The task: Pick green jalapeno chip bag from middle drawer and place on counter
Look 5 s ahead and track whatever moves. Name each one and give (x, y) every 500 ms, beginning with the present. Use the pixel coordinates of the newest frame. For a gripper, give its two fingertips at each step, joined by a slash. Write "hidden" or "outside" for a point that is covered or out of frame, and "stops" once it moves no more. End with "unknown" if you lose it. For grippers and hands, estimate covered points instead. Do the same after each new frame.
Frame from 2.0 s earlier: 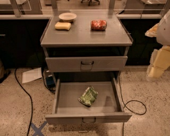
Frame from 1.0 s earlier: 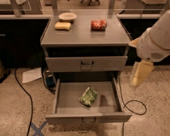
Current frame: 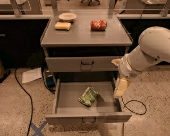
robot gripper with yellow fingers: (112, 61)/(116, 97) (104, 66)/(108, 98) (95, 69)/(98, 100) (90, 72)/(91, 101) (89, 73)/(89, 101) (92, 75)/(91, 102) (93, 78)/(92, 102) (92, 81)/(92, 104) (90, 83)/(91, 105) (88, 85)/(89, 104) (86, 89)/(87, 102)

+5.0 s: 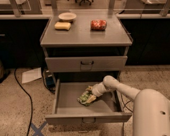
green jalapeno chip bag: (87, 97) (86, 96) (86, 92) (86, 82) (85, 78) (85, 75) (86, 65) (86, 58) (86, 55) (86, 52) (88, 42)
robot gripper with yellow fingers: (86, 89)/(87, 102) (86, 90)/(86, 99) (87, 87)/(87, 95) (87, 76)/(87, 85) (87, 73)/(87, 81) (87, 69)/(88, 78) (88, 59)/(89, 68) (88, 51)/(89, 60) (88, 48)/(88, 57) (89, 45)/(89, 54) (91, 35)/(92, 45)

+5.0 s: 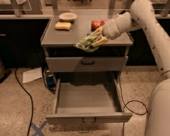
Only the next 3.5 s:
green jalapeno chip bag: (88, 42) (86, 35) (82, 35) stops
robot gripper with yellow fingers: (91, 35)/(92, 45) (89, 27)/(90, 38) (85, 28)/(85, 37) (85, 28)/(84, 38) (84, 29)/(83, 37) stops

